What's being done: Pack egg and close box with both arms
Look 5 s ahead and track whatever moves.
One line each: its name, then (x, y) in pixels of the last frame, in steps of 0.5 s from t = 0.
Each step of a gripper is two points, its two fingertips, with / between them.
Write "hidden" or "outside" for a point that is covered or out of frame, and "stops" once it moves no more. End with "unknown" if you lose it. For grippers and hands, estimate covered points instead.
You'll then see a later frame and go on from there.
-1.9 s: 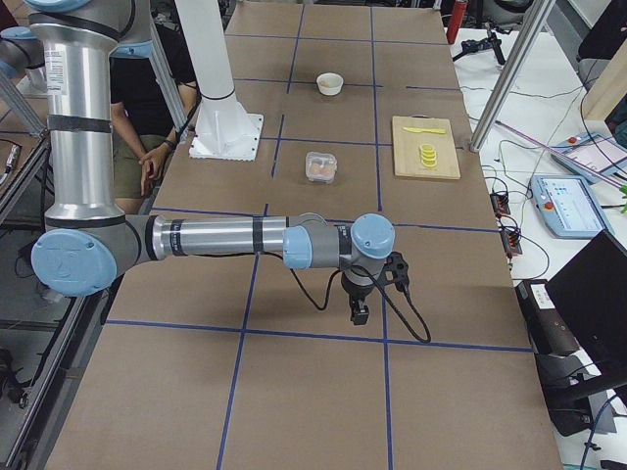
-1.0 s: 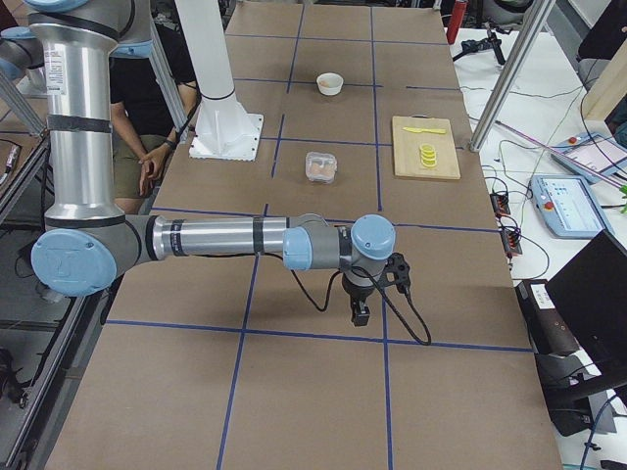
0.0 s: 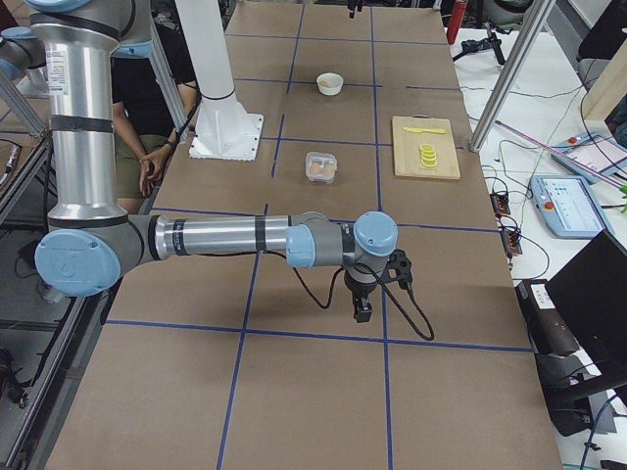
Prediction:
robot's left gripper: (357, 15)/(349, 21) (353, 47)/(341, 51) (345, 70)/(331, 72) (338, 78)/(325, 80) (333, 82)/(322, 84) (330, 85)/(318, 86) (330, 85)/(318, 86) (332, 85)/(320, 87) (331, 86)/(319, 88) (330, 87)/(318, 89) (327, 89)/(316, 90)

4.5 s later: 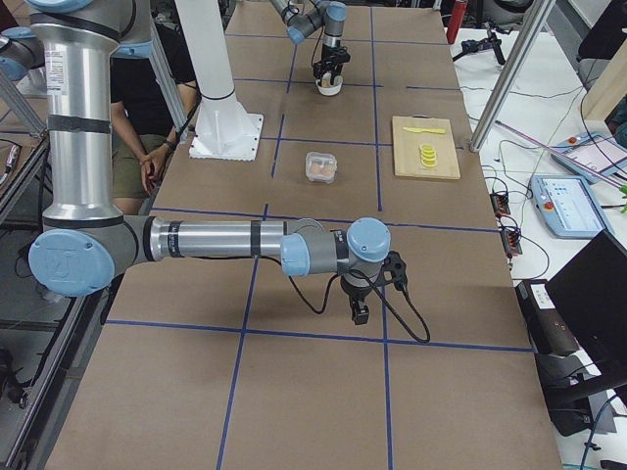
brown egg: (327, 83) (326, 83) (325, 82) (327, 80) (333, 76) (334, 88) (332, 109) (328, 130) (324, 150) (322, 160) (322, 162)
robot's left gripper: (330, 87)/(318, 89) (327, 89)/(316, 90) (325, 88)/(317, 89) (329, 82)/(321, 84) (333, 77)/(326, 79) (340, 87)/(333, 90) (331, 114)/(325, 117) (320, 141)/(318, 145) (323, 155)/(321, 158) stops

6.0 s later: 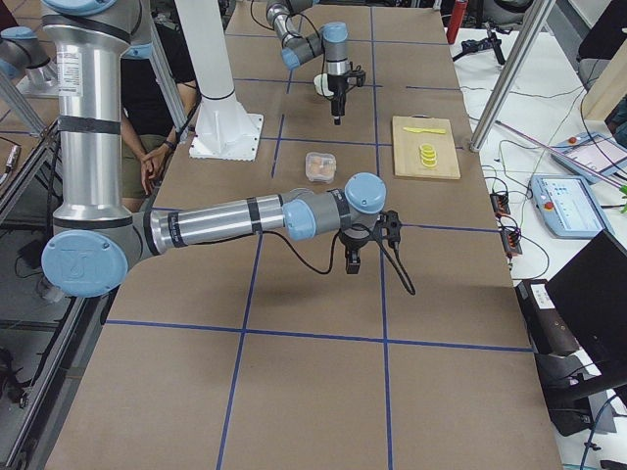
robot's left gripper: (341, 119)/(336, 127) (365, 64)/(358, 72) (372, 37)/(363, 46) (375, 27)/(365, 37) (375, 26)/(364, 36) (372, 16)/(364, 25) (370, 2)/(363, 10) outside/(362, 1) outside outside outside
robot's right gripper: (348, 239)/(350, 269) (347, 215)/(346, 242) (334, 187)/(330, 210) (324, 133)/(318, 152) (327, 114)/(320, 132) (338, 128)/(330, 148) (353, 179)/(351, 204) (362, 251)/(367, 283) (360, 270)/(365, 303) stops

